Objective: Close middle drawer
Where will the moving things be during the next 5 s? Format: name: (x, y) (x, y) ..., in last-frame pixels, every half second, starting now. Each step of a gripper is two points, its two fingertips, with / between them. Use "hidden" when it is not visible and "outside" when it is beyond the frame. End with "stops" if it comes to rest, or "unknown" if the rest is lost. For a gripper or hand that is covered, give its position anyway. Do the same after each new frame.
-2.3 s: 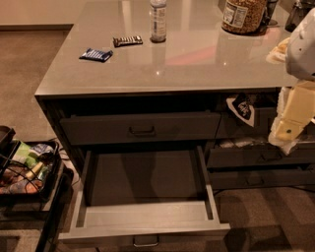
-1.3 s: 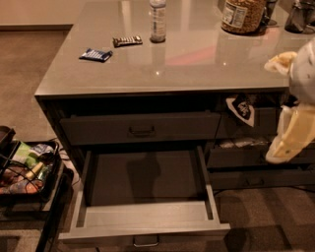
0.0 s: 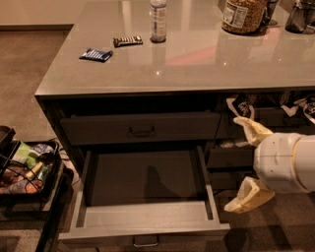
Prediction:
robot gripper with yellow fingers: (235, 120)/(226, 209) (223, 141)/(216, 227) (213, 163)/(208, 246) (207, 173)/(202, 250) (206, 172)/(203, 250) (197, 182)/(197, 250) (192, 191)/(193, 250) (192, 198)/(192, 250) (191, 204)/(185, 250) (186, 215)/(184, 238) (186, 223)/(185, 228)

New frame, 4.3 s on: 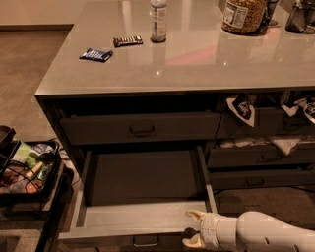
robot gripper with yellow fingers: (187, 213)/(183, 241) (186, 221)/(185, 232) (184, 228)/(183, 233) (181, 233)/(180, 238) (176, 235)/(175, 240) (177, 231)/(176, 236) (178, 230)/(177, 235) (178, 230)/(177, 235) (178, 230)/(177, 235) (178, 233)/(177, 238) (179, 235)/(178, 240)

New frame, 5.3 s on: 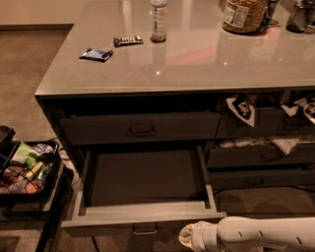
gray drawer with metal handle: (144, 188) (144, 181) (144, 170) (144, 164) (143, 158) (143, 154) (143, 154) (143, 149) (143, 145) (143, 142) (143, 142)
robot gripper with yellow fingers: (180, 234)/(179, 238) (180, 219)/(179, 223) (178, 204)/(177, 208) (177, 194)/(176, 198) (176, 184)/(176, 188) (176, 177)/(175, 181) (176, 176)/(175, 180) (176, 170)/(175, 174) (176, 165)/(175, 169) stops

